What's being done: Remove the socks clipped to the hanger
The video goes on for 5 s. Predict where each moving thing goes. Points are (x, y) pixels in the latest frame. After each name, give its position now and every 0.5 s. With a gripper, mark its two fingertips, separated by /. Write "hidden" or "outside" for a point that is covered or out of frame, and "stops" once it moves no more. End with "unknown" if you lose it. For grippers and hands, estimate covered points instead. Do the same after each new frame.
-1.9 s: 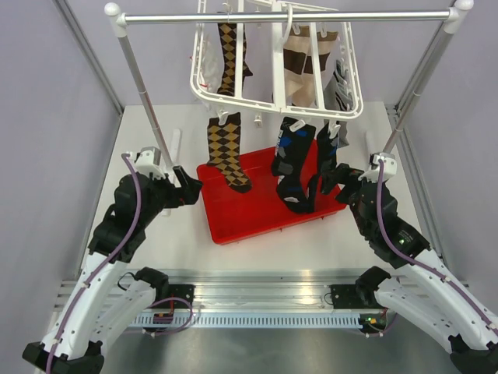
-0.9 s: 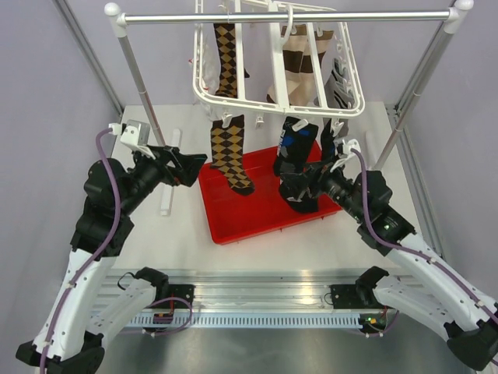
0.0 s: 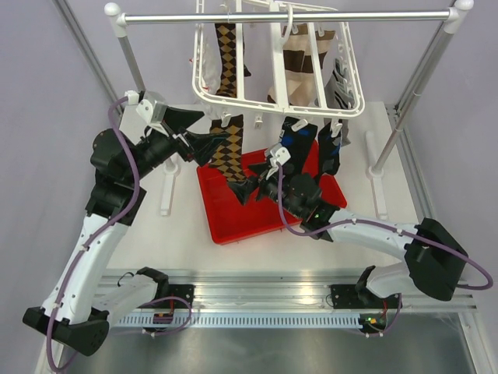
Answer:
brown argyle sock: (230, 154) (230, 154) (231, 154) (231, 155) (231, 155) (237, 168) (238, 197) (232, 207) stops
black and blue sock: (296, 162) (296, 162) (296, 162) (296, 162) (296, 162) (294, 162) (293, 162) (288, 163) (283, 165) stops
black and blue sock: (328, 157) (324, 157) (324, 157) (325, 157) (325, 157) (323, 158) (323, 159) (320, 161) stops
brown argyle sock: (230, 59) (230, 59) (230, 59) (230, 59) (231, 58) (236, 56) (238, 55) (242, 54) (247, 54) (244, 50) (249, 55)
beige and brown striped sock: (290, 65) (291, 65) (291, 65) (291, 65) (292, 65) (297, 64) (298, 64) (300, 66) (304, 68) (301, 66) (307, 67)
beige and brown striped sock: (314, 69) (314, 69) (314, 69) (315, 69) (316, 68) (321, 68) (323, 68) (326, 70) (332, 72) (329, 70) (335, 73)
grey sock with black stripes: (339, 109) (338, 110) (338, 110) (339, 109) (339, 109) (339, 111) (340, 111) (338, 116) (339, 119) (337, 116) (343, 119)
white sock with red trim: (209, 76) (209, 76) (209, 76) (209, 76) (209, 75) (210, 71) (211, 69) (210, 69) (212, 69) (210, 66) (213, 69)
white sock with red trim: (210, 62) (210, 62) (210, 62) (210, 62) (211, 61) (213, 59) (214, 57) (214, 56) (218, 57) (214, 54) (220, 57)
robot's left gripper: (205, 113)/(226, 132) (209, 107)/(230, 127) (211, 101)/(232, 122) (213, 95)/(234, 117) (219, 96)/(234, 112) (227, 104)/(227, 104) (226, 103)/(226, 103) (219, 101)/(220, 101) stops
robot's right gripper: (228, 182)/(247, 167) (229, 175)/(238, 168) (234, 170)/(239, 167) (236, 172)/(240, 170) (237, 171)/(240, 170) (240, 168)/(240, 168) (241, 173)/(254, 167) (246, 184)/(268, 174) (269, 187)/(292, 175) (265, 186)/(286, 176) (280, 173)/(280, 173)

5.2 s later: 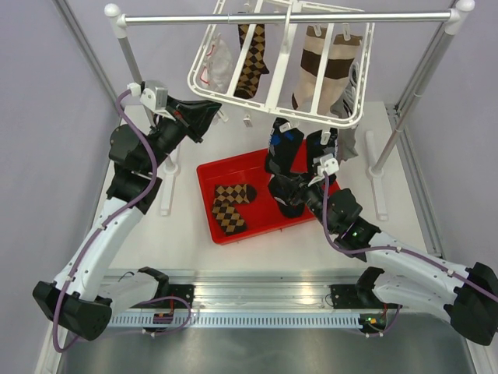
white clip hanger: (281, 59) (278, 57) (278, 58) (274, 61) (277, 58) (275, 61) (271, 61) stops
black and blue sock: (321, 164) (323, 162) (327, 159) (332, 161) (328, 158) (321, 167) (309, 169) stops
brown argyle sock: (251, 57) (247, 53) (235, 59) (229, 67) (227, 61) (226, 64) (242, 57) (244, 58) stops
beige and brown striped sock: (310, 68) (305, 66) (295, 70) (290, 78) (291, 71) (293, 76) (298, 76) (300, 75) (300, 77) stops
beige and brown striped sock: (338, 74) (331, 71) (319, 75) (312, 83) (310, 75) (312, 81) (325, 82) (326, 83) (325, 87) (327, 88) (327, 91)
grey sock with black stripes: (346, 120) (341, 115) (343, 111) (339, 114) (341, 111) (333, 117) (336, 123) (333, 120) (335, 126) stops
grey sock with black stripes: (346, 99) (342, 96) (340, 95) (335, 100) (336, 96) (332, 102) (337, 103) (335, 106) (336, 111) (338, 113) (337, 115)
white sock with red trim: (216, 70) (214, 67) (210, 76) (196, 94) (204, 90) (206, 79) (203, 82) (208, 75) (206, 74) (208, 72) (208, 71)
white sock with red trim: (223, 58) (218, 56) (212, 64) (198, 78) (205, 73) (208, 66) (207, 65) (213, 60) (211, 59) (213, 58) (215, 57)
robot's left gripper: (218, 100)/(219, 101) (219, 98)/(220, 99) (217, 112)/(230, 120) (236, 146)/(246, 159) (272, 152)/(286, 165) (287, 131)/(306, 146) (291, 126)/(311, 136) (284, 120)/(302, 126) (283, 117)/(294, 120) (283, 115)/(292, 118) (279, 113)/(287, 115)
robot's right gripper: (277, 175)/(284, 172) (271, 183)/(278, 180) (280, 176)/(280, 176) (276, 178)/(276, 178) (279, 180)/(279, 180) (280, 178)/(280, 178) (279, 179)/(279, 179) (276, 180)/(276, 180) (275, 181)/(275, 181) (274, 180)/(274, 180) (281, 175)/(281, 175)

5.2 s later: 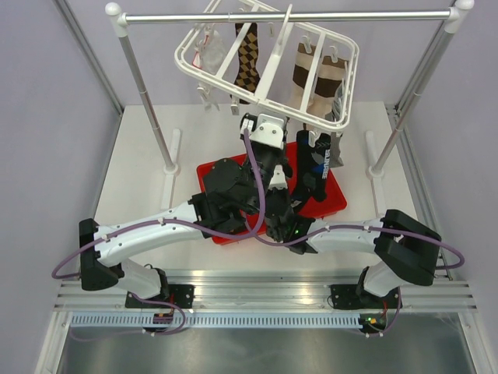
black and blue sock: (277, 164) (273, 179) (266, 187) (260, 195) stops
black and blue sock: (311, 170) (312, 169) (303, 170) (294, 169) (276, 172) (279, 168) (281, 167) (281, 168) (281, 170) (282, 171) (279, 176)
brown argyle sock: (247, 60) (251, 58) (259, 58) (267, 58) (269, 60) (272, 61) (265, 59) (267, 54) (273, 53) (269, 57) (260, 47)
beige and brown striped sock: (302, 81) (306, 82) (311, 85) (316, 87) (318, 88) (319, 90) (317, 84) (316, 82) (322, 83) (318, 87) (314, 78)
beige and brown striped sock: (327, 92) (330, 93) (333, 97) (336, 100) (340, 101) (341, 102) (338, 97) (335, 96) (342, 98) (339, 100) (331, 95)
grey sock with black stripes: (335, 129) (335, 131) (331, 136) (327, 141) (324, 143) (323, 144) (325, 142) (322, 144) (317, 147) (319, 148) (322, 146)
grey sock with black stripes: (337, 116) (338, 118) (335, 124) (333, 130) (332, 134) (331, 135) (332, 133) (329, 135) (328, 139) (329, 141) (328, 137)
white sock with red trim: (209, 70) (210, 69) (213, 67) (216, 65) (215, 64) (217, 63) (216, 63) (212, 61) (221, 55) (215, 60) (208, 59)
white sock with red trim: (216, 57) (219, 56) (225, 55) (231, 55) (231, 54) (234, 53) (232, 53) (229, 49) (238, 47) (233, 50) (223, 47)
robot's left gripper: (279, 113)/(287, 115) (278, 113)/(286, 116) (268, 111)/(275, 112) (258, 106)/(264, 107) (252, 105)/(258, 105) (249, 104)/(255, 105) (253, 108)/(259, 109) (243, 116)/(266, 122) (253, 132)/(278, 141) (266, 135)/(289, 143) (274, 130)/(297, 137)
robot's right gripper: (276, 177)/(280, 177) (251, 183)/(272, 174) (270, 192)/(290, 179) (291, 193)/(313, 181) (277, 194)/(300, 180) (269, 184)/(284, 172) (279, 176)/(279, 176) (277, 182)/(277, 182) (281, 180)/(281, 180) (285, 180)/(285, 180) (276, 185)/(276, 185)

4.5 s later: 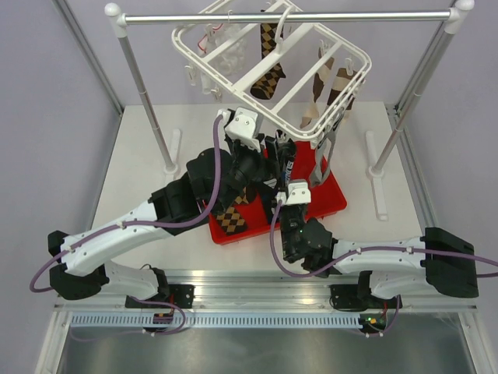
black and blue sock: (282, 171) (279, 176) (277, 179) (275, 182) (274, 184) (270, 187) (265, 190) (256, 194) (250, 196) stops
brown argyle sock: (269, 57) (260, 47) (267, 51) (265, 52) (264, 52) (267, 56) (269, 60) (276, 63) (280, 61) stops
beige and brown striped sock: (318, 87) (314, 78) (315, 81) (315, 81) (315, 81) (316, 85) (316, 89) (323, 94) (325, 93) (327, 95) (329, 97)
beige and brown striped sock: (339, 100) (332, 95) (333, 97) (333, 97) (334, 97) (335, 100) (336, 103) (341, 111) (343, 110) (344, 112) (345, 115)
grey sock with black stripes: (319, 148) (322, 147) (314, 143) (316, 143) (317, 143) (317, 146) (317, 148) (312, 152) (309, 153) stops
white sock with red trim: (216, 60) (208, 59) (212, 55) (213, 54) (214, 53) (214, 56) (213, 59) (220, 53) (223, 48) stops
white sock with red trim: (233, 50) (223, 47) (229, 45) (230, 44) (231, 44) (231, 46) (232, 49) (240, 46) (245, 44) stops
robot's left gripper: (266, 135)/(289, 143) (274, 130)/(297, 137) (276, 128)/(299, 137) (283, 134)/(304, 144) (286, 131)/(301, 137) (293, 129)/(293, 129) (287, 125)/(287, 125) (267, 121)/(267, 121) (259, 120)/(259, 120) stops
robot's right gripper: (285, 180)/(285, 180) (276, 185)/(276, 185) (273, 185)/(273, 185) (272, 183)/(272, 183) (271, 183)/(271, 183) (272, 182)/(272, 182) (278, 156)/(279, 155) (249, 177)/(272, 167) (264, 182)/(289, 170) (279, 179)/(307, 170) (294, 176)/(324, 168)

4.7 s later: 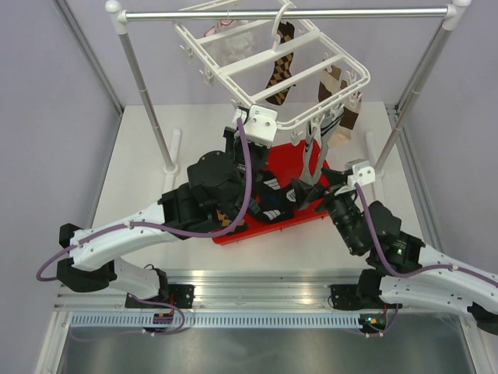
brown argyle sock: (281, 63) (281, 64) (282, 63) (285, 63) (280, 68) (275, 72) (273, 64) (265, 66) (263, 66) (275, 64) (292, 62)
beige and brown striped sock: (329, 97) (328, 97) (328, 98) (329, 99) (327, 100) (326, 101) (320, 96) (319, 93) (315, 91) (321, 99) (329, 109)
beige and brown striped sock: (345, 114) (345, 115) (345, 116) (347, 112) (346, 113) (345, 113) (341, 108) (337, 107) (334, 105) (337, 114) (342, 126)
grey sock with black stripes: (308, 156) (307, 156) (306, 157) (302, 160) (299, 163) (297, 165) (303, 162) (305, 164) (305, 166) (301, 163) (296, 158)
grey sock with black stripes: (324, 147) (323, 147) (322, 147) (324, 149) (328, 152) (330, 154) (322, 152) (333, 151) (332, 150) (323, 153) (311, 157)
white sock with red trim: (222, 47) (223, 47) (224, 47) (224, 49) (223, 53) (220, 58) (215, 63) (211, 67) (210, 68) (217, 55) (226, 37)
white sock with red trim: (242, 42) (243, 42) (245, 42) (248, 44) (246, 48) (243, 52) (234, 54) (229, 58) (226, 58) (236, 48) (251, 36)
robot's left gripper: (259, 120)/(259, 120) (259, 120)/(259, 120) (254, 119)/(254, 119) (239, 118)/(250, 120) (236, 130)/(261, 141) (279, 157)/(296, 178) (299, 146)/(317, 166) (296, 136)/(317, 154) (304, 133)/(326, 152) (276, 117)/(298, 128) (228, 99)/(243, 100)
robot's right gripper: (292, 177)/(320, 168) (285, 176)/(314, 169) (296, 171)/(304, 169) (301, 169)/(301, 169) (288, 172)/(288, 172) (285, 175)/(285, 175) (293, 173)/(293, 173) (301, 176)/(301, 176) (296, 181)/(296, 181) (279, 187)/(293, 181) (279, 192)/(304, 180)

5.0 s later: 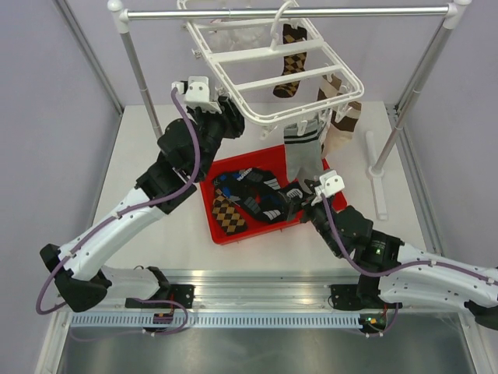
white clip hanger: (272, 58) (278, 56) (283, 55) (287, 56) (291, 57) (292, 58) (292, 60) (292, 60) (292, 56) (287, 59) (289, 62)
brown argyle sock: (292, 62) (309, 69) (322, 75) (326, 77) (328, 74) (330, 75) (334, 79) (336, 81) (334, 81) (322, 84) (331, 82)
beige and brown striped sock: (329, 109) (331, 117) (333, 125) (338, 130) (348, 128) (353, 128) (350, 133) (346, 134) (341, 131) (335, 133) (344, 135)
beige and brown striped sock: (342, 126) (343, 133) (340, 141) (340, 149) (352, 150) (358, 153) (357, 154) (353, 153) (345, 148) (341, 148) (351, 152)
grey sock with black stripes: (296, 158) (286, 155) (277, 157) (271, 162) (270, 160) (267, 159) (265, 159) (266, 159) (273, 157) (273, 157) (273, 164)
grey sock with black stripes: (311, 157) (309, 157) (306, 157) (298, 162) (291, 168) (282, 173) (277, 175) (277, 175) (290, 171) (293, 170) (296, 170)
white sock with red trim: (226, 37) (246, 39) (259, 42) (259, 44) (261, 42) (262, 45) (267, 46) (269, 48) (265, 50) (267, 46) (261, 49)
white sock with red trim: (251, 36) (273, 38) (288, 42) (289, 45) (291, 41) (292, 43) (297, 46) (299, 50) (292, 53) (295, 49) (290, 51)
robot's left gripper: (229, 99)/(244, 100) (213, 92)/(228, 91) (213, 83)/(228, 82) (211, 81)/(226, 79) (221, 88)/(240, 88) (219, 121)/(239, 126) (233, 144)/(247, 158) (261, 143)/(275, 156) (269, 127)/(286, 137) (270, 116)/(286, 126) (266, 129)/(281, 145)
robot's right gripper: (279, 192)/(303, 180) (293, 184)/(321, 171) (296, 159)/(326, 149) (292, 157)/(313, 145) (292, 160)/(292, 160) (271, 168)/(271, 168) (268, 169)/(268, 169) (269, 171)/(269, 171) (281, 173)/(281, 173) (287, 175)/(287, 175) (289, 176)/(289, 176)

